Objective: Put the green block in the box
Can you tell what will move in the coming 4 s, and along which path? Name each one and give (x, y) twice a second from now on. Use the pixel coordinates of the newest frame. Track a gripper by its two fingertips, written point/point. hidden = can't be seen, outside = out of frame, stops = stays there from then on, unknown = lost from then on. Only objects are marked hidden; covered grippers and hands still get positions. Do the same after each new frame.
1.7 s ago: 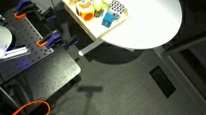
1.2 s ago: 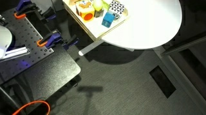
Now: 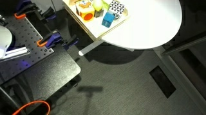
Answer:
green block: hidden hidden hidden (91, 2) (97, 7) (101, 10) (100, 19) (98, 26) (99, 26)
black robot gripper: outside outside outside outside (99, 6)/(97, 6) (103, 11)/(100, 9) (106, 10)/(103, 7) outside outside

